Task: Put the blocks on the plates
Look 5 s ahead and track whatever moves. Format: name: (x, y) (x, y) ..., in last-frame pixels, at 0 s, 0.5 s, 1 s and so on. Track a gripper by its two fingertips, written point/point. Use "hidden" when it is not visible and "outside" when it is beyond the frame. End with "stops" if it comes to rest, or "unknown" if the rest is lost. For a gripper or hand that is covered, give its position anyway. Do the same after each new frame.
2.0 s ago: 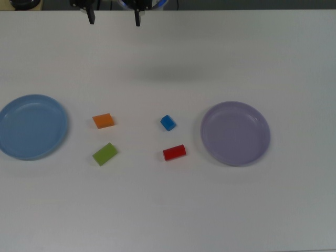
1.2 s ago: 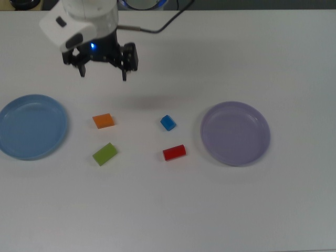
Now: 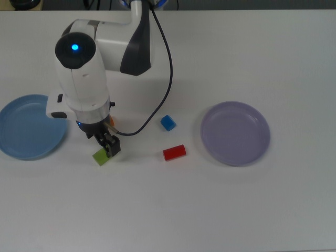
green rectangular block: (105, 154) (105, 154) (102, 155) (53, 128) (28, 129) (33, 130) (46, 131) stops
gripper: (92, 137)/(110, 155) (98, 150)/(110, 161) (97, 153)/(104, 160) (50, 125)/(58, 132) (23, 127)/(30, 134) (27, 127)/(34, 134) (32, 123)/(49, 140) (65, 119)/(94, 128) (85, 114)/(116, 114) (93, 119)/(115, 117) (94, 122)/(111, 120)

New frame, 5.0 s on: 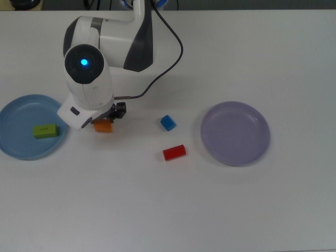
orange block: (103, 125) (65, 118) (46, 108) (40, 110) stops
red cylinder block: (174, 153) (174, 153) (174, 153) (174, 153) (174, 153) (174, 153) (174, 153) (174, 153) (175, 152) (175, 151) (197, 141)
gripper: (94, 122)/(111, 120) (55, 113)/(75, 114) (31, 99)/(49, 101) (34, 102)/(58, 104) (65, 114)/(98, 113) (116, 127)/(148, 122) (144, 143)/(175, 135) (162, 154)/(191, 144) (161, 155)/(189, 146) (163, 156)/(183, 150) (182, 141)/(203, 135)

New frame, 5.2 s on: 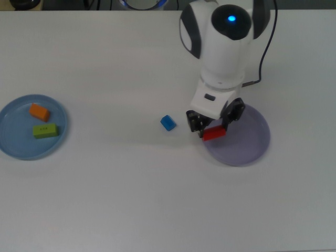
red cylinder block: (214, 133) (222, 131) (218, 135) stops
blue cube: (168, 123) (168, 123) (168, 123) (168, 123) (168, 123) (168, 123) (168, 123) (170, 124) (202, 117) (229, 116) (234, 124)
gripper: (200, 135)/(222, 130) (210, 133)/(230, 127) (211, 133)/(236, 124) (170, 119)/(201, 112) (142, 119)/(170, 108) (152, 122)/(176, 108) (158, 130)/(176, 119) (163, 130)/(173, 124) (190, 122)/(201, 118) (227, 116)/(239, 114) (221, 124)/(243, 119)

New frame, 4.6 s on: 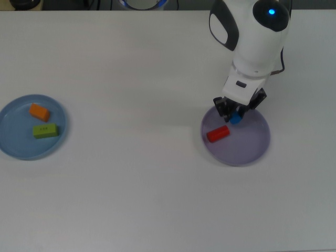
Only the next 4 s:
blue cube: (235, 117) (234, 126) stops
gripper: (227, 120)/(239, 117) (220, 124)/(245, 118) (175, 94)/(208, 95) (125, 55)/(161, 61) (84, 36)/(122, 43) (73, 25)/(113, 33) (77, 22)/(118, 30) (79, 21)/(121, 28) (82, 21)/(124, 25)

